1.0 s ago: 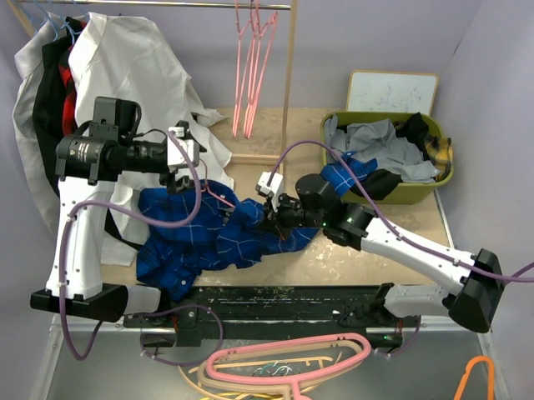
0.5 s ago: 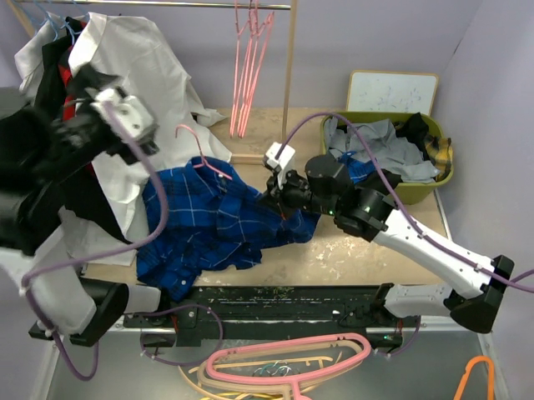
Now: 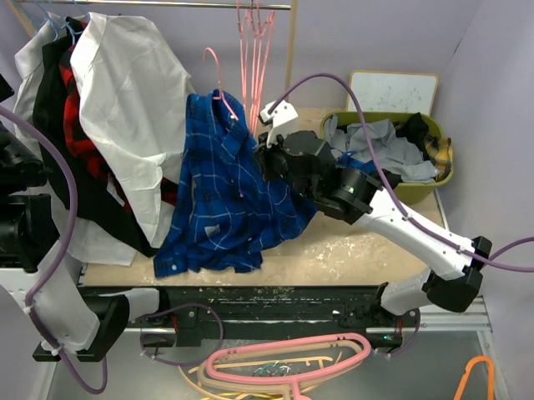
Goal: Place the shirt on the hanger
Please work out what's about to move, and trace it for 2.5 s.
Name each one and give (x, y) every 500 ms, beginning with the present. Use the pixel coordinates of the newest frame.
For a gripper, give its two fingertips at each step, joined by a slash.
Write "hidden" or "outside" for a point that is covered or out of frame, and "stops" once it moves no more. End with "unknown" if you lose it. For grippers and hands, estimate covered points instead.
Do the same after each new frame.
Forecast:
blue plaid shirt: (227, 194) (224, 175) (218, 140) stops
pink plastic hanger: (233, 120) (234, 98) (215, 53) (204, 57) (200, 58) (199, 66)
robot's left gripper: outside outside outside outside outside/(3, 103) outside/(50, 100)
robot's right gripper: (254, 151)/(254, 151) (254, 128)/(254, 128) (224, 92)/(224, 92) (219, 90)/(219, 90) (219, 88)/(219, 88) (183, 100)/(217, 91)

